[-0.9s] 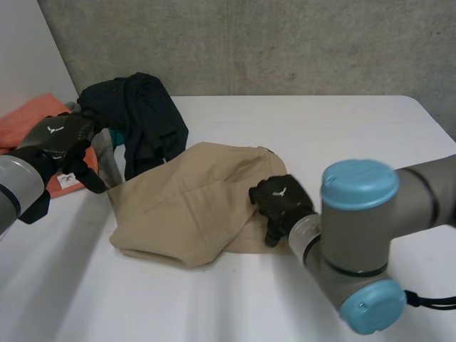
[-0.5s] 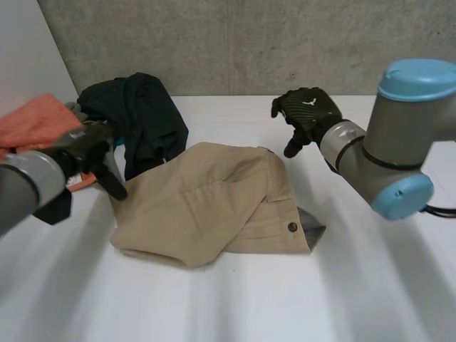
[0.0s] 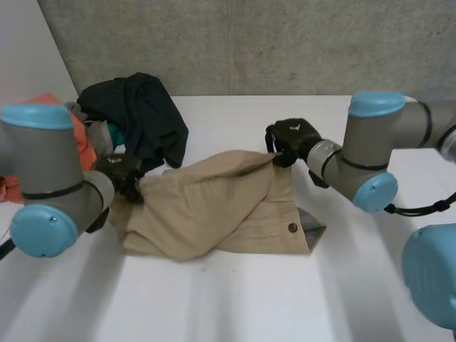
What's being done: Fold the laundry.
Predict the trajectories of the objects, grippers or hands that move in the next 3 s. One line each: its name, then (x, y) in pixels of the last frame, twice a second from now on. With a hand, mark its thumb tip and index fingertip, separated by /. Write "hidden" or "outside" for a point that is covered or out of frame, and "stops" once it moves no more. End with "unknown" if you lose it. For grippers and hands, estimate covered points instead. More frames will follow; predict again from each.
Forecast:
khaki shorts: (212, 207) (211, 138) (228, 123) (255, 150) (258, 164) stops
left gloved robot hand: (139, 201)/(142, 175) outside outside (156, 73)/(151, 19) (163, 128)/(184, 102) (173, 183)/(191, 152) (182, 227)/(197, 191)
right gloved robot hand: (278, 162)/(270, 150) outside (372, 28)/(379, 6) (336, 100)/(337, 36) (339, 171)/(320, 123) (338, 187)/(323, 157) (338, 199)/(326, 185)

